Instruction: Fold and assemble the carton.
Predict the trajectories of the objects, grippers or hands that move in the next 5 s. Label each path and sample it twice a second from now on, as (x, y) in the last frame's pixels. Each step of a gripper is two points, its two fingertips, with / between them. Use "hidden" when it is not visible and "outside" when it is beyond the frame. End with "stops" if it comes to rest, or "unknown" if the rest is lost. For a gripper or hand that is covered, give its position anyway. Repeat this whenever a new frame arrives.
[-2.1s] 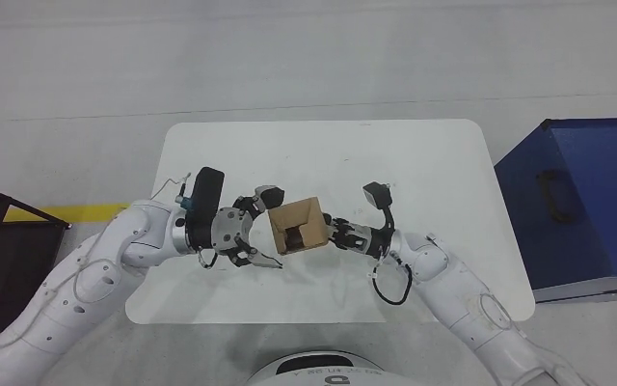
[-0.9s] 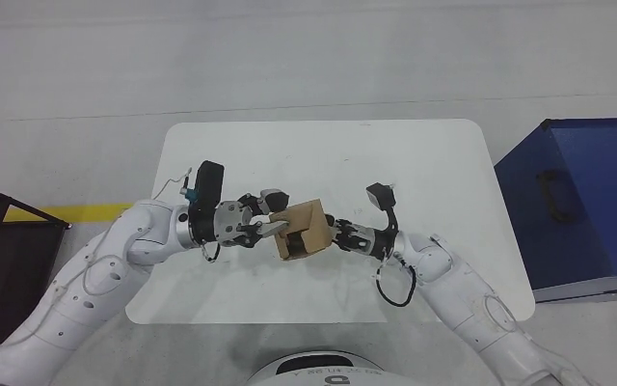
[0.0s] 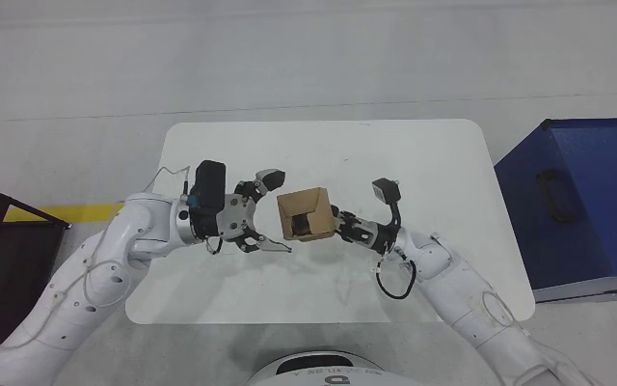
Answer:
robot's left gripper: (285, 173)/(289, 254) (291, 176)/(298, 254) (291, 178)/(296, 251) (292, 179)/(299, 248) (301, 195)/(305, 227) (294, 184)/(301, 240) (286, 176)/(299, 240) (286, 176)/(299, 239) (280, 174)/(296, 235) (282, 173)/(304, 231) (283, 169)/(306, 229)

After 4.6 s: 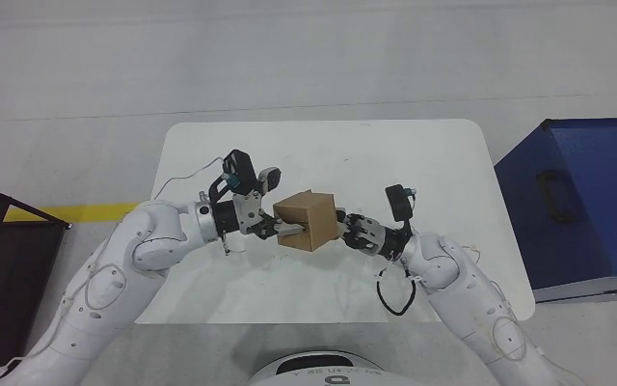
brown cardboard carton: (307, 221) (314, 211) (322, 201) (330, 191) (351, 189) (370, 197) (373, 202) (374, 200) (376, 193) (378, 187) (369, 184)
robot's left gripper: (282, 173)/(304, 231) (280, 167)/(301, 228) (238, 153)/(262, 216) (245, 154)/(267, 215) (217, 147)/(251, 201) (203, 157)/(241, 208) stops
robot's right gripper: (321, 219)/(321, 219) (325, 217)/(325, 217) (344, 193)/(344, 193) (344, 191)/(344, 191) (362, 186)/(362, 185) (395, 197)/(398, 194) (351, 181)/(363, 167) (359, 206)/(402, 173) (375, 218)/(419, 189) (378, 173)/(423, 161) (380, 162)/(401, 160)

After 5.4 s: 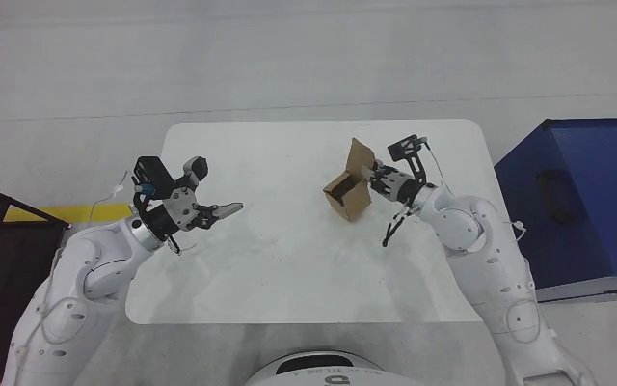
brown cardboard carton: (350, 184) (332, 204) (329, 212) (329, 212) (329, 212) (330, 213) (334, 215) (335, 217) (331, 216) (326, 215) (322, 215)
robot's left gripper: (206, 159)/(243, 210) (206, 159)/(243, 210) (206, 159)/(243, 210) (209, 160)/(246, 212) (266, 178)/(284, 234) (291, 182)/(305, 236) (295, 184)/(310, 238) (267, 171)/(292, 222) (244, 162)/(278, 205) (268, 182)/(299, 226) (282, 184)/(313, 228)
robot's right gripper: (360, 167)/(360, 167) (325, 193)/(326, 193) (336, 195)/(353, 161) (340, 228)/(373, 194) (351, 223)/(388, 199) (340, 220)/(371, 205) (342, 213)/(343, 212) (336, 211)/(348, 205) (351, 234)/(375, 210) (321, 258)/(339, 219) (319, 264)/(337, 222)

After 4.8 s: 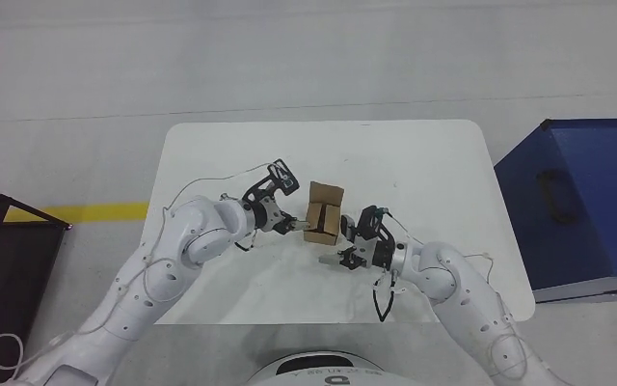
robot's left gripper: (278, 184)/(310, 229) (286, 185)/(315, 230) (294, 190)/(312, 220) (304, 205)/(304, 206) (282, 178)/(304, 205) (267, 191)/(299, 218) (294, 202)/(311, 218) (312, 211)/(313, 211) (315, 173)/(330, 210) (273, 181)/(289, 235) (264, 181)/(287, 229)
robot's right gripper: (319, 262)/(337, 221) (317, 269)/(334, 224) (314, 268)/(331, 224) (316, 259)/(334, 217) (321, 254)/(341, 213) (325, 254)/(344, 214) (333, 257)/(352, 217) (337, 257)/(356, 216) (350, 239)/(375, 204) (378, 190)/(418, 175) (339, 199)/(379, 169)

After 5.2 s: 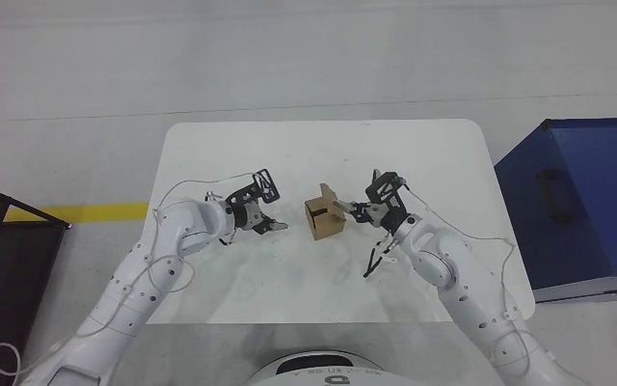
robot's left gripper: (265, 183)/(287, 230) (266, 178)/(290, 224) (256, 172)/(283, 220) (271, 176)/(295, 226) (290, 178)/(311, 227) (289, 177)/(311, 224) (287, 173)/(311, 221) (284, 167)/(310, 215) (293, 168)/(318, 217) (292, 168)/(316, 216) (287, 166)/(312, 214)
robot's right gripper: (332, 205)/(370, 173) (319, 216)/(351, 187) (321, 210)/(336, 198) (319, 215)/(337, 201) (322, 219)/(339, 205) (321, 220)/(337, 206) (332, 209)/(351, 196) (334, 210)/(353, 198) (327, 210)/(345, 199) (325, 210)/(341, 200) (322, 210)/(339, 199)

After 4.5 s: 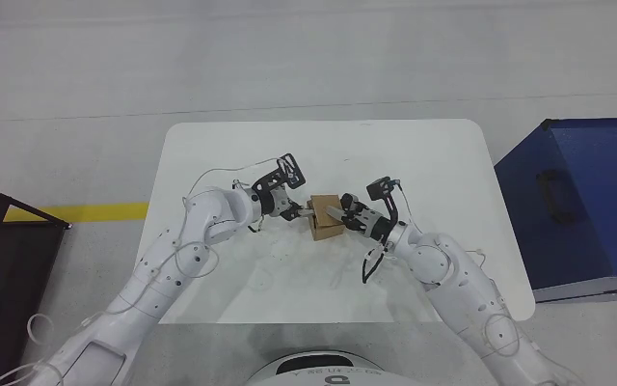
robot's left gripper: (292, 168)/(316, 216) (287, 166)/(312, 214) (280, 167)/(306, 214) (286, 165)/(311, 213) (287, 165)/(312, 212) (272, 167)/(298, 215) (280, 167)/(306, 213) (278, 155)/(306, 201) (284, 159)/(311, 205) (282, 161)/(307, 205) (277, 158)/(303, 202)

